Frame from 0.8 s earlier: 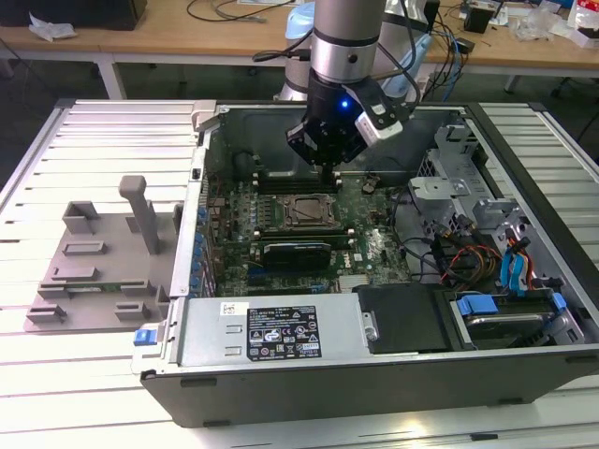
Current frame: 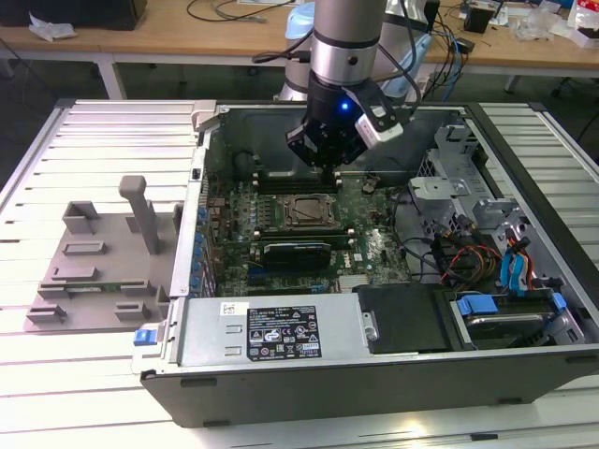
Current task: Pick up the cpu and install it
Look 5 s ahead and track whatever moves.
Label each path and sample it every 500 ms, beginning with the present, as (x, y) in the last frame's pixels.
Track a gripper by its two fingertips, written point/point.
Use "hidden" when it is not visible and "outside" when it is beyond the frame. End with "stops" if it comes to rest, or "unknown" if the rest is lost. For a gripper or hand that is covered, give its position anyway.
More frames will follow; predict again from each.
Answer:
thin metal CPU socket lever: (303, 212) (303, 212) (303, 212) (303, 212) (303, 212) (303, 212) (299, 214) (295, 216) (292, 217) (290, 217) (288, 217)
gripper: (324, 183)/(324, 183) (323, 185)/(323, 185) (323, 197)/(322, 197) (322, 206)/(322, 206) (320, 204)/(320, 204) (317, 208)/(317, 208) (306, 213)/(305, 213) (302, 217)/(301, 218) (296, 222)/(296, 222) (293, 228)/(292, 228) (285, 228)/(285, 228)

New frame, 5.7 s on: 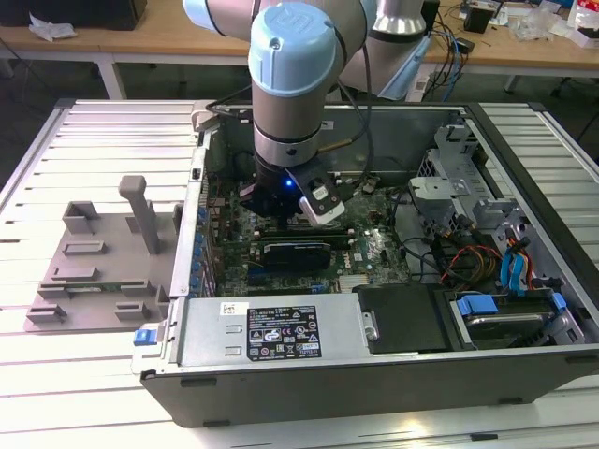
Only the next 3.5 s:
gripper: (282, 224)/(282, 224) (282, 223)/(281, 223) (285, 220)/(284, 220) (305, 218)/(305, 218) (312, 210)/(312, 210) (313, 204)/(312, 204) (315, 190)/(314, 190) (315, 183)/(315, 183)

